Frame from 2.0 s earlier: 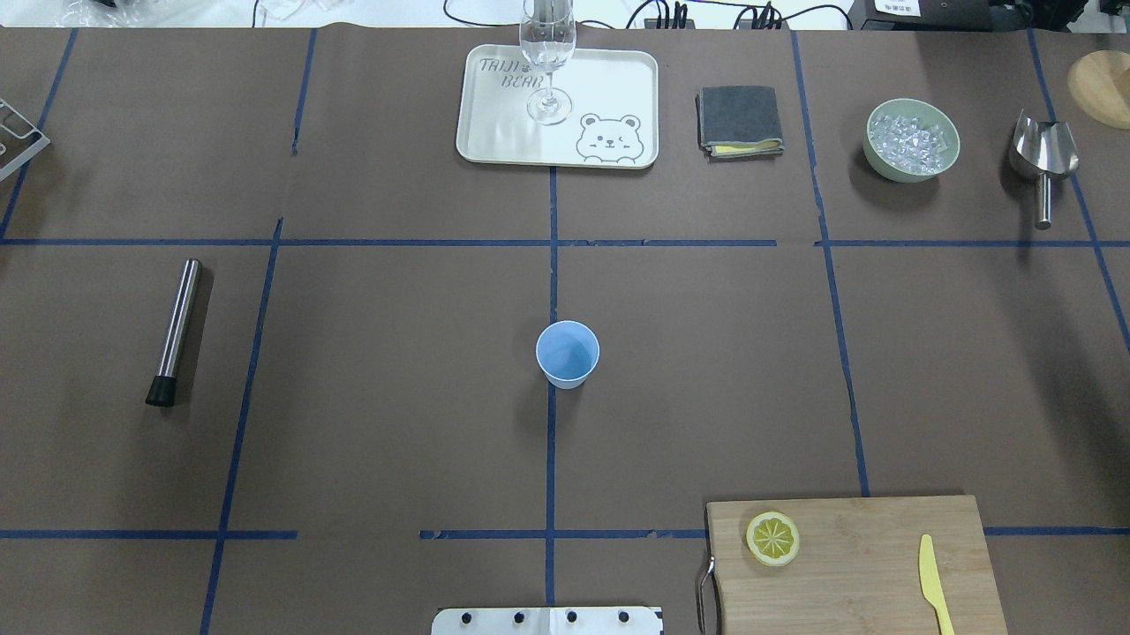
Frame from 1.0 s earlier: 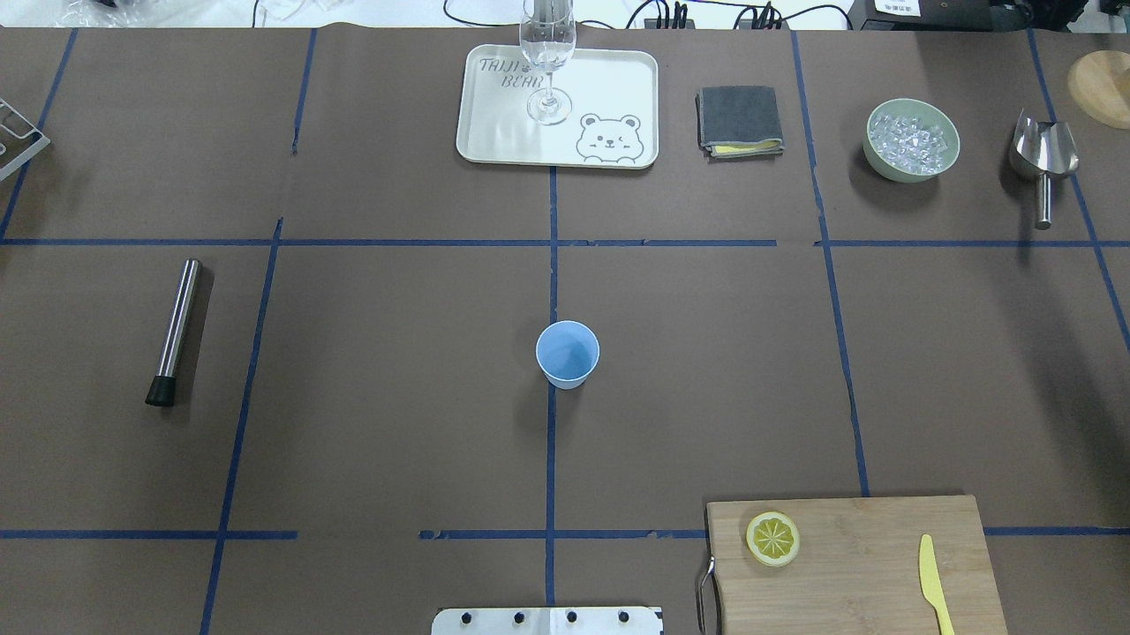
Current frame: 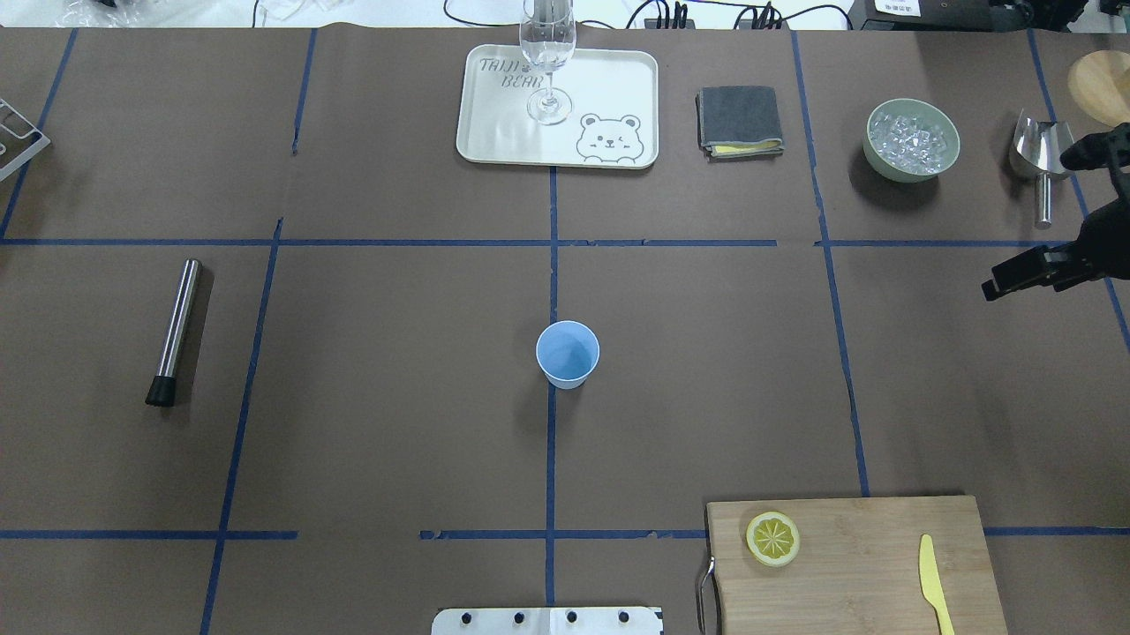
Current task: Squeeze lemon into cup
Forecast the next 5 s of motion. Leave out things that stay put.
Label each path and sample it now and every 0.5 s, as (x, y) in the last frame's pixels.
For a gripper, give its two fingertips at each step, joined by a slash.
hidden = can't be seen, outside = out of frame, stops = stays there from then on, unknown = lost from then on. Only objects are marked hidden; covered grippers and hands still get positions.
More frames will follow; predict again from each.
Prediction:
robot's right gripper: (985, 296)/(1050, 287) (843, 403)/(914, 398) (750, 488)/(820, 484) (732, 514)/(802, 511) (738, 518)/(808, 515) (743, 521)/(813, 519) (743, 532)/(813, 530) (745, 539)/(811, 537) (753, 537)/(801, 536) (770, 538)/(803, 537) (773, 537)/(806, 536)

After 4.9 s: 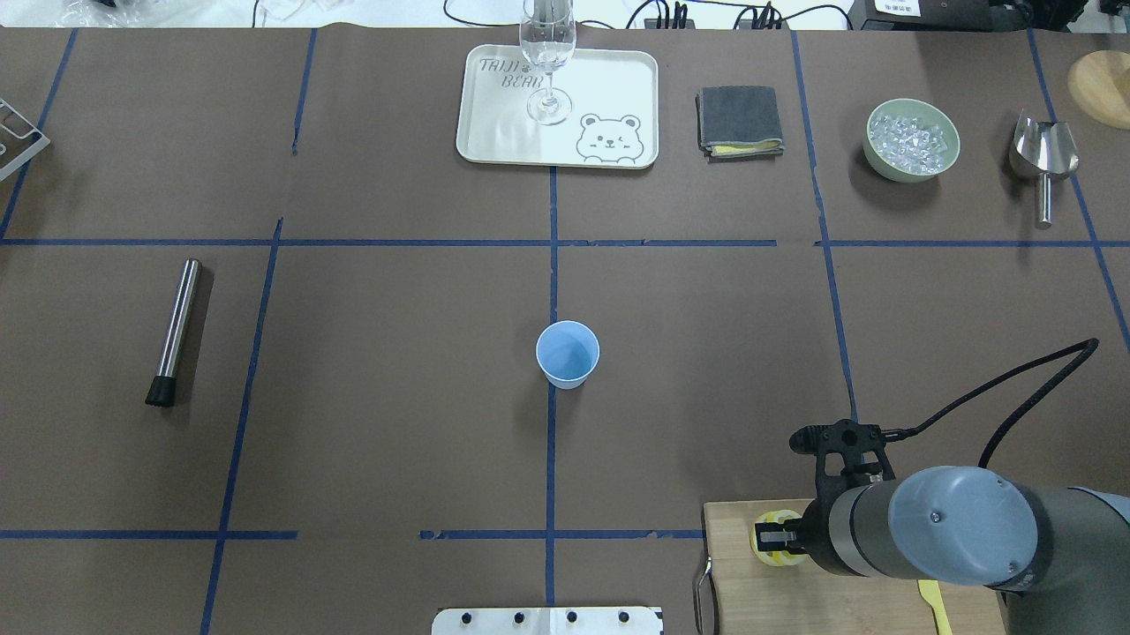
lemon slice: (779, 536) (788, 529) (775, 492) (713, 438) (667, 399) (581, 337) (568, 341) (567, 355) stops
robot's left gripper: outside outside outside outside outside outside outside outside outside outside (23, 266)/(84, 275)
robot's right gripper: (772, 537)/(805, 536) (780, 530)/(809, 530) (769, 497)/(802, 498) (699, 439)/(735, 442) (617, 366)/(652, 371) (559, 324)/(594, 331) (553, 334)/(592, 341) (551, 345)/(599, 354) (545, 344)/(601, 354) (630, 321)/(705, 336) (786, 306)/(863, 308)

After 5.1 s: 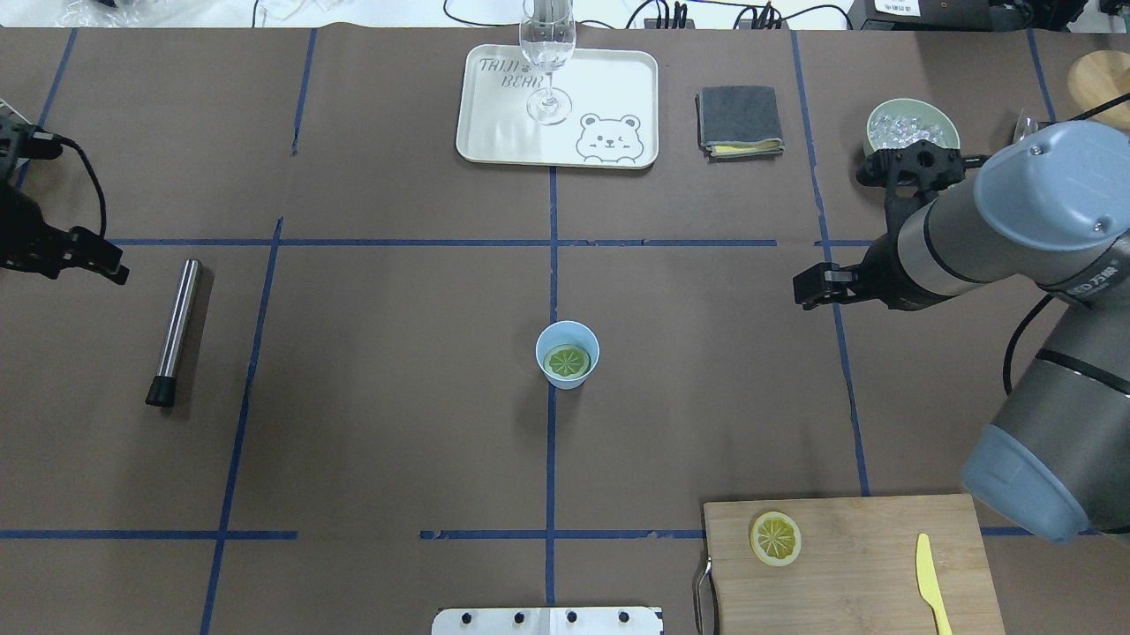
steel muddler with black tip: (175, 333) (175, 333) (175, 333) (177, 327) (205, 299) (329, 259) (501, 243) (552, 208) (549, 216) (549, 246) (561, 266)
robot's left gripper: (60, 278)/(123, 284) (132, 295)/(195, 301) (162, 308)/(202, 312) (185, 306)/(204, 309) (217, 262)/(237, 265) (363, 232)/(387, 233) (503, 210)/(527, 210) (547, 172)/(571, 178) (546, 192)/(572, 198) (537, 220)/(561, 226) (552, 238)/(575, 244)
robot's right gripper: (809, 302)/(887, 300) (829, 300)/(907, 296) (829, 300)/(907, 296) (827, 299)/(905, 296) (826, 297)/(904, 293) (842, 286)/(921, 283) (876, 278)/(956, 275) (892, 275)/(972, 272) (893, 276)/(973, 272) (891, 279)/(970, 276) (893, 286)/(971, 282)

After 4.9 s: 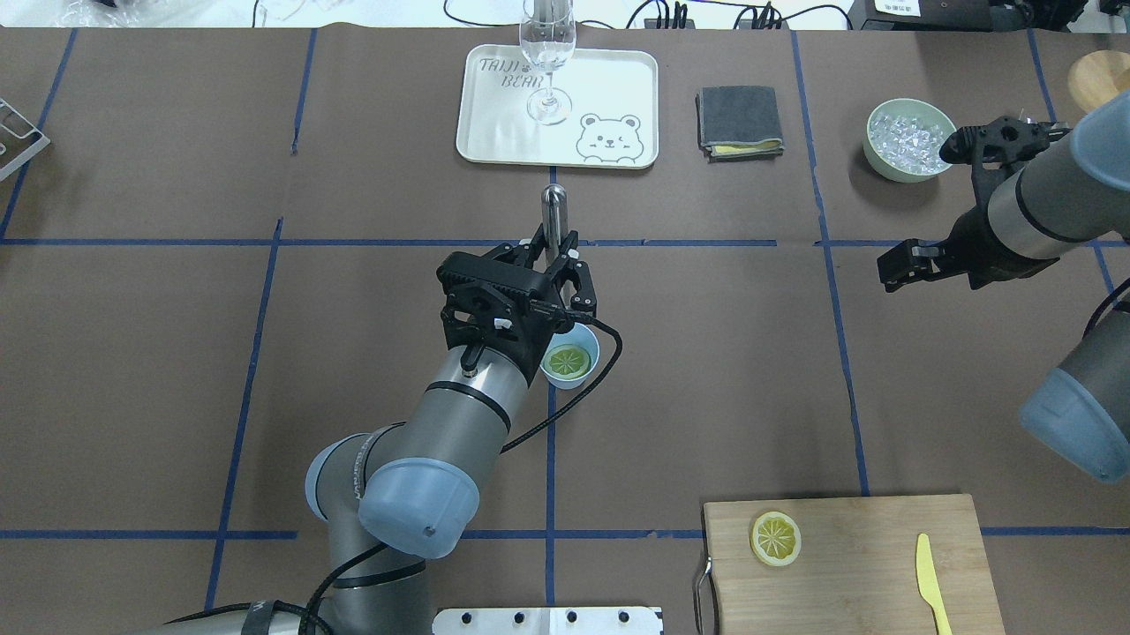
steel muddler with black tip: (560, 261) (564, 278) (567, 297) (569, 312) (573, 297) (577, 282) (527, 232) (412, 204) (290, 213) (180, 250) (155, 302)
robot's left gripper: (549, 233)/(572, 239) (556, 250)/(580, 256) (557, 268)/(580, 274) (561, 294)/(583, 300) (562, 297)/(584, 304) (575, 277)/(599, 286) (534, 200)/(560, 209) (405, 176)/(427, 186) (294, 186)/(313, 196) (183, 218)/(203, 226) (156, 276)/(177, 278)
robot's right gripper: (892, 284)/(971, 281) (897, 285)/(973, 282) (900, 284)/(975, 282) (901, 284)/(975, 282) (901, 283)/(975, 281) (902, 281)/(976, 279) (909, 275)/(983, 273) (914, 270)/(989, 269) stops

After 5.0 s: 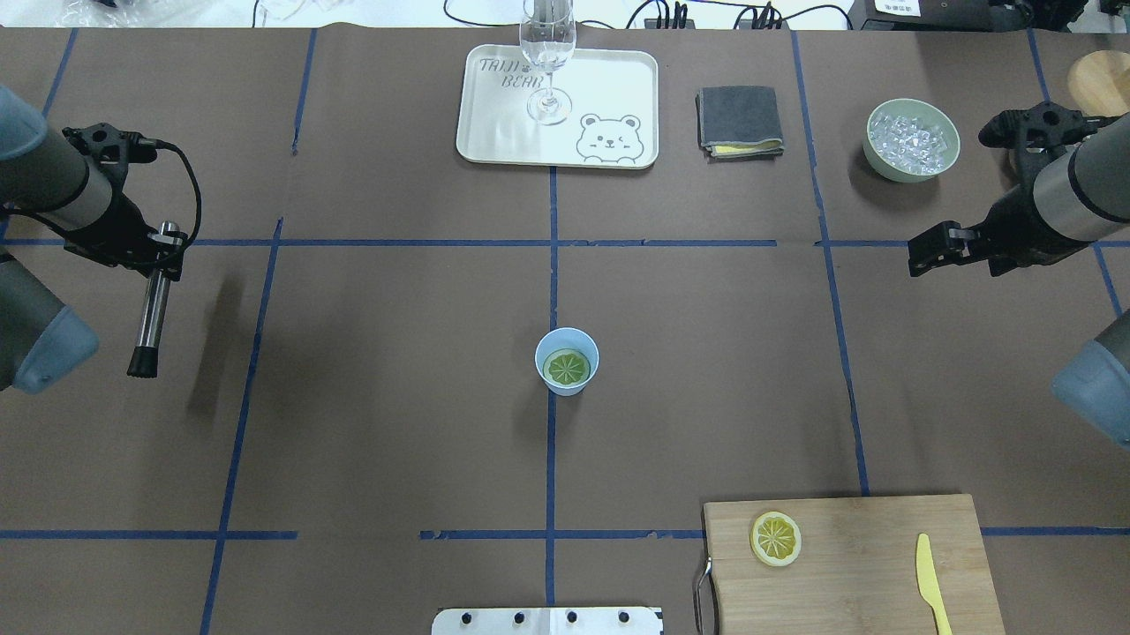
steel muddler with black tip: (155, 302) (154, 312) (165, 315) (173, 324) (180, 332) stops
robot's left gripper: (156, 276)/(177, 278) (152, 289)/(173, 289) (169, 295)/(189, 296) (184, 310)/(204, 312) (184, 311)/(204, 313) (184, 313)/(204, 314) (182, 313)/(205, 315) (179, 311)/(210, 314) (126, 248)/(190, 254) outside outside
robot's right gripper: (916, 269)/(991, 268) (917, 269)/(992, 268) (917, 270)/(992, 268) (917, 270)/(992, 268) (917, 270)/(992, 268) (918, 270)/(993, 269) (918, 270)/(993, 269) (919, 268)/(994, 267) (961, 253)/(1036, 250) (1090, 227)/outside outside

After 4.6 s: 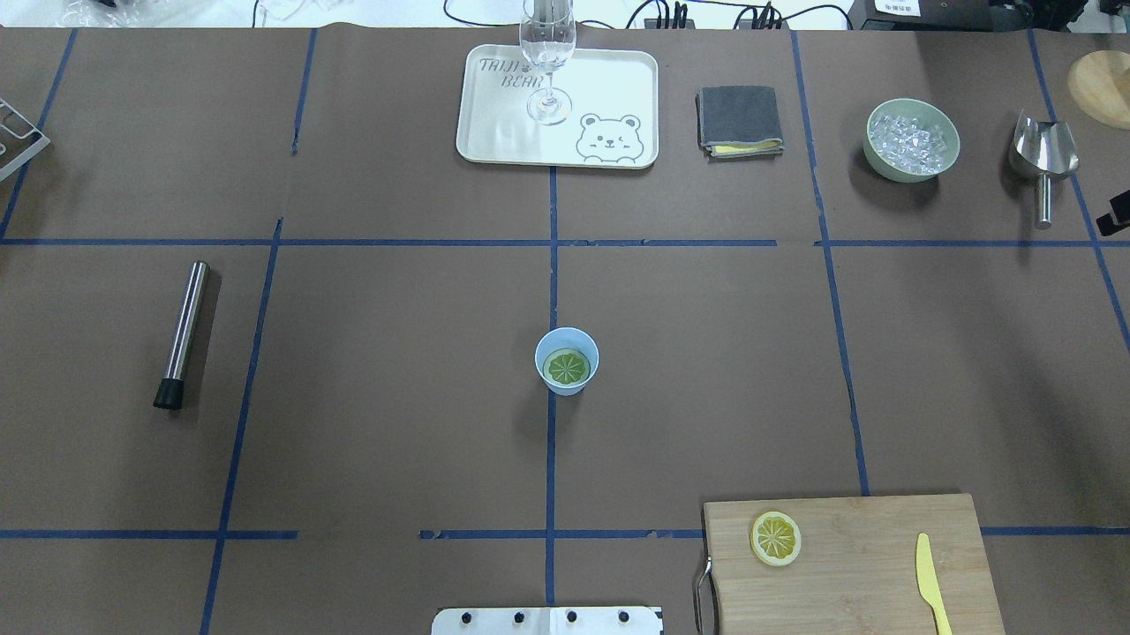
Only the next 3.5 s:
robot's right gripper: (1110, 228)/outside outside outside outside outside outside stops

